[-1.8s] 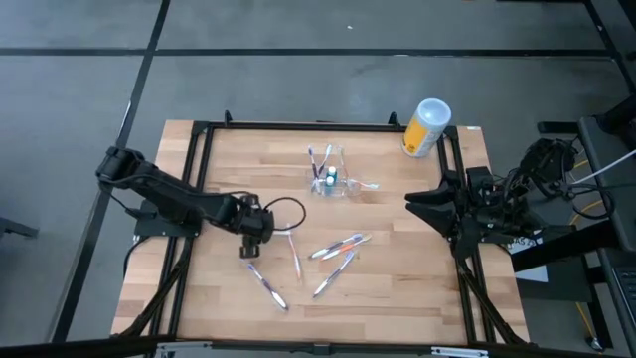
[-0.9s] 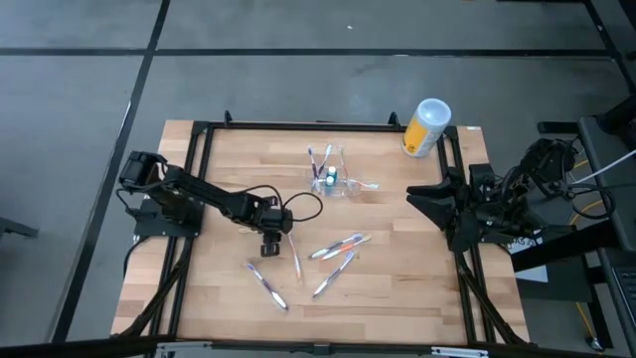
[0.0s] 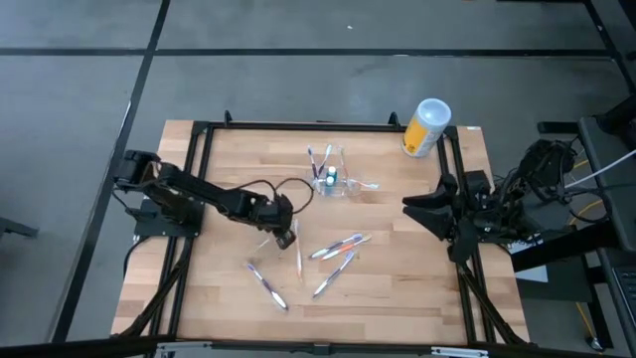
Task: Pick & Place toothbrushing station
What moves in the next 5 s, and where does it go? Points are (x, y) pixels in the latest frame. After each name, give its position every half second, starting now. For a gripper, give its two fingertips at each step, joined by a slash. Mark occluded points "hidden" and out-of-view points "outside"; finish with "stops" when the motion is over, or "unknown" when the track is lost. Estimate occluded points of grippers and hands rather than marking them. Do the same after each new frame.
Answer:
orange and white toothbrush: (275, 231) (295, 186) (309, 184) (322, 198) (320, 214) (319, 218) stops
robot's left gripper: (287, 225)/(289, 227) (291, 167)/(292, 166) (302, 165)/(300, 163) (317, 175)/(315, 174) (315, 193)/(313, 192) (316, 197)/(315, 195) (317, 197)/(315, 195) (317, 197)/(316, 195) (317, 197)/(316, 195) (320, 197)/(318, 195) (314, 197)/(313, 195)
robot's right gripper: (404, 209)/(403, 201) (393, 221)/(394, 211) (371, 218)/(374, 207) (357, 220)/(359, 207) (339, 230)/(339, 220) (334, 242)/(334, 231) (328, 245)/(327, 234) (328, 246)/(327, 240) (325, 238)/(325, 235) (324, 233)/(324, 230) (329, 240)/(328, 234)

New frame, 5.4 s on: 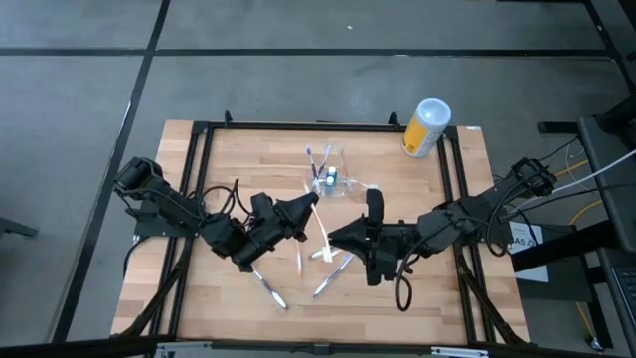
orange and white toothbrush: (320, 222) (318, 221) (317, 220) (315, 219) (314, 219) (316, 220) (316, 220) (316, 217) (321, 234) (329, 230) (333, 199)
robot's left gripper: (317, 195)/(316, 193) (321, 192)/(319, 191) (321, 193)/(320, 192) (320, 187)/(319, 187) (322, 188)/(321, 187) (325, 191)/(325, 190) (326, 190)/(325, 190) (326, 188)/(326, 187) (321, 182)/(320, 179) (280, 151)/(283, 151) (260, 224)/(267, 236)
robot's right gripper: (328, 241)/(328, 236) (323, 245)/(323, 240) (318, 237)/(318, 232) (322, 238)/(322, 232) (320, 249)/(321, 238) (313, 244)/(315, 234) (311, 242)/(313, 233) (312, 238)/(313, 236) (318, 246)/(319, 245) (326, 244)/(326, 242) (339, 204)/(339, 202)

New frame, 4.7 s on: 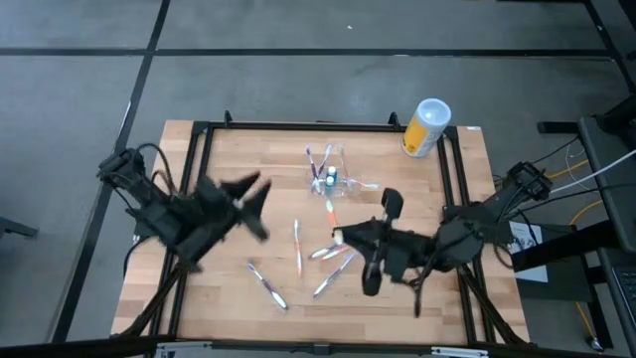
orange and white toothbrush: (333, 223) (334, 183) (340, 162) (351, 164) (356, 166) (355, 167) (353, 160) (357, 150) (362, 145) stops
robot's left gripper: (261, 171)/(271, 179) (270, 242)/(277, 253) (296, 256)/(303, 265) (296, 252)/(303, 261) (312, 261)/(318, 271) (323, 278)/(325, 289) (320, 259)/(322, 269) (326, 251)/(327, 261) (313, 250)/(315, 259) (321, 244)/(322, 253) (324, 245)/(326, 252)
robot's right gripper: (331, 230)/(331, 229) (334, 183)/(334, 182) (337, 152)/(337, 151) (352, 151)/(353, 150) (358, 156)/(358, 156) (353, 159)/(353, 159) (361, 144)/(367, 140) (364, 149)/(369, 145) (372, 163)/(376, 160) (379, 189)/(382, 185) (383, 213)/(385, 208)

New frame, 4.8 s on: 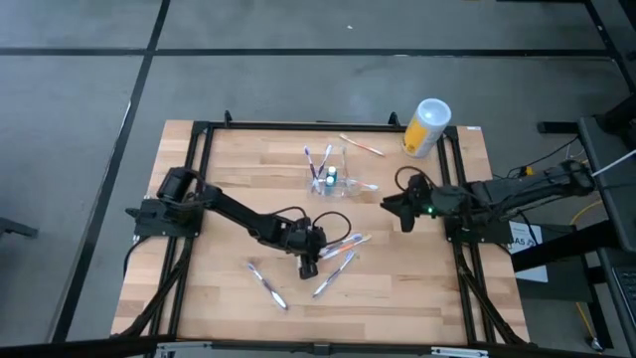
purple and white toothbrush: (335, 247) (338, 248) (341, 249) (347, 241) (347, 235) (342, 231) (340, 227) stops
orange and white toothbrush: (347, 248) (349, 253) (352, 259) stops
robot's left gripper: (320, 248)/(321, 256) (327, 251)/(327, 252) (335, 249)/(335, 249) (340, 244)/(340, 244) (343, 238)/(343, 238) (331, 238)/(331, 239) (332, 240)/(332, 241) (327, 234)/(327, 235) (326, 233)/(326, 233) (326, 233)/(326, 233) (329, 239)/(329, 239)
robot's right gripper: (380, 205)/(383, 200) (386, 220)/(388, 216) (388, 226)/(390, 222) (386, 225)/(387, 223) (375, 230)/(373, 229) (364, 217)/(360, 214) (351, 213)/(348, 210) (342, 214)/(340, 210) (343, 215)/(341, 211) (344, 215)/(342, 211) (344, 209)/(341, 206)

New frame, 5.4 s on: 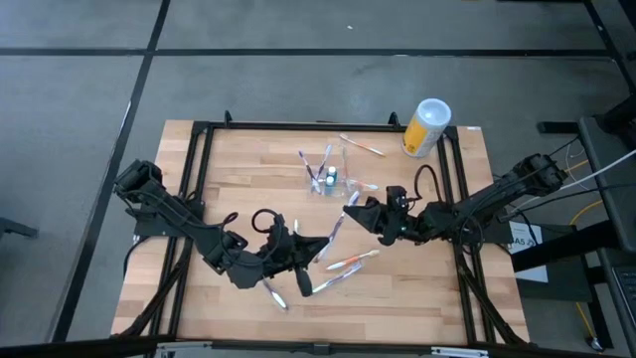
purple and white toothbrush: (337, 227) (331, 207) (325, 187) (319, 167) stops
robot's left gripper: (329, 239)/(329, 239) (271, 192)/(280, 201) (298, 258)/(302, 268) (304, 296)/(306, 305) (310, 287)/(312, 296) (313, 282)/(315, 290) (317, 281)/(317, 290) (325, 272)/(324, 280) (346, 279)/(346, 287) (347, 270)/(349, 277) (345, 270)/(346, 275)
robot's right gripper: (344, 207)/(344, 207) (341, 207)/(341, 207) (326, 171)/(327, 170) (320, 150)/(320, 150) (318, 163)/(320, 161) (315, 165)/(321, 156) (330, 220)/(334, 211) (362, 252)/(367, 244) (380, 264)/(386, 258) (385, 267)/(389, 262) (385, 267)/(390, 261)

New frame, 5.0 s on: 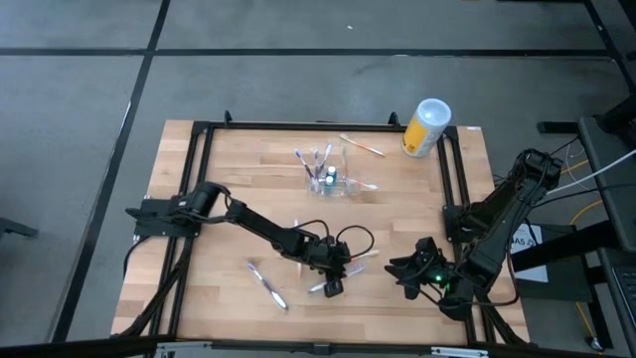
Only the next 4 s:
blue and white toothbrush: (336, 279) (341, 259) (350, 209) (349, 211) (347, 212) (344, 207) (338, 188) (323, 177) (314, 171)
robot's left gripper: (345, 270)/(346, 275) (356, 267)/(357, 267) (359, 202)/(359, 202) (354, 204)/(354, 204) (353, 207)/(353, 207) (350, 196)/(350, 197) (306, 185)/(311, 193) (286, 218)/(291, 228) (289, 237)/(293, 247)
robot's right gripper: (385, 267)/(390, 261) (385, 263)/(389, 257) (391, 243)/(393, 240) (362, 214)/(366, 207) (351, 203)/(354, 196) (346, 197)/(347, 195) (341, 176)/(341, 175) (324, 162)/(325, 161) (307, 162)/(307, 162)

